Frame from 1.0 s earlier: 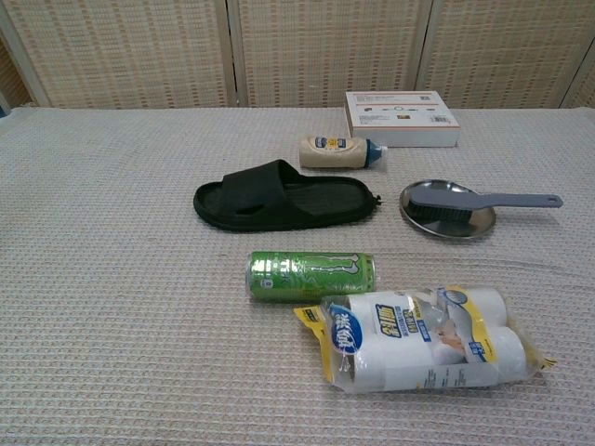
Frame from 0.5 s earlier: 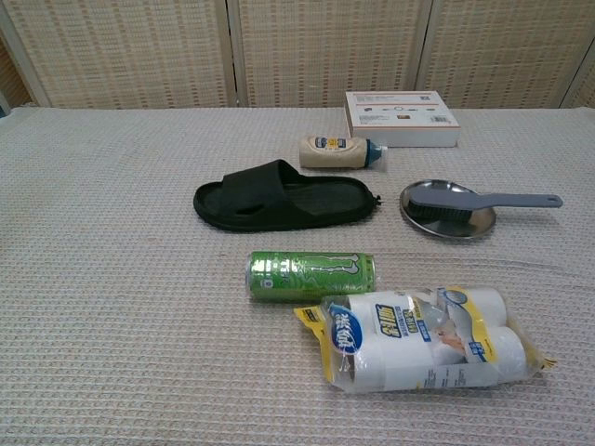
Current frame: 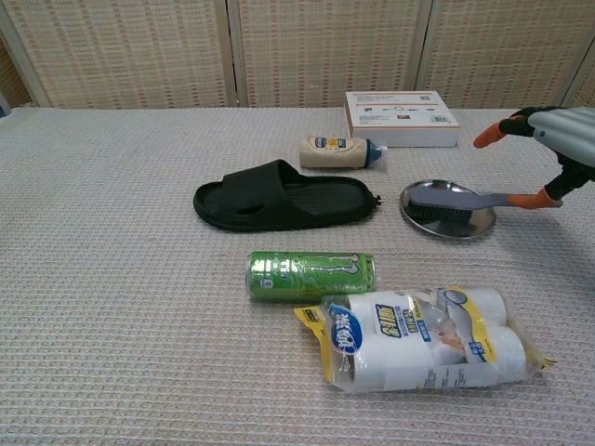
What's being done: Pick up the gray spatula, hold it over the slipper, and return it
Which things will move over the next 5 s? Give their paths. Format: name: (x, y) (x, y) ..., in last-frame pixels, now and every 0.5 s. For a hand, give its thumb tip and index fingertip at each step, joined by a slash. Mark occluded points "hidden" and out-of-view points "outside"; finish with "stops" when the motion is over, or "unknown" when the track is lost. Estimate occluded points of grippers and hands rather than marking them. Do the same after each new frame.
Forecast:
gray long-handled brush: (476, 203) (476, 203) (476, 203) (479, 203) (475, 196) (451, 169) (407, 162) (373, 180) (353, 190) (345, 193) (336, 196)
robot hand with orange fingertips: (509, 199)/(476, 144) (470, 212)/(449, 173) (457, 217)/(443, 186) (452, 218)/(446, 187) (447, 210)/(443, 180) (427, 186)/(422, 156) (388, 179)/(379, 152) (360, 197)/(347, 171) (340, 206)/(327, 179) (333, 209)/(319, 182) (324, 213)/(309, 186)

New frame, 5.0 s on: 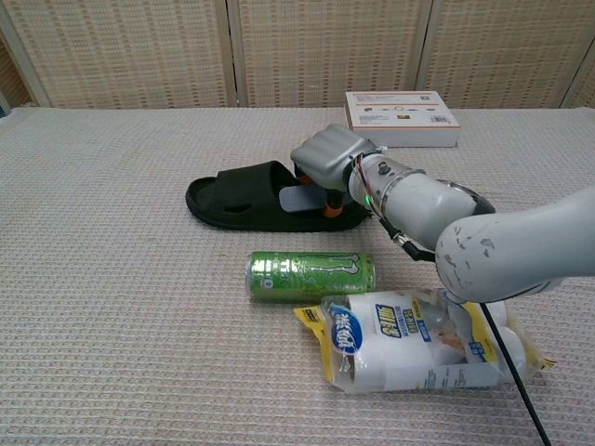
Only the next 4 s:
gray long-handled brush: (336, 196) (352, 187) (345, 191) (370, 169) (439, 173) (487, 201) stops
robot hand with orange fingertips: (324, 213)/(309, 186) (340, 203)/(325, 177) (336, 208)/(318, 182) (357, 188)/(341, 159) (420, 192)/(408, 162) (466, 217)/(449, 187) (462, 213)/(431, 176) (490, 205)/(448, 149) (525, 197)/(481, 123)

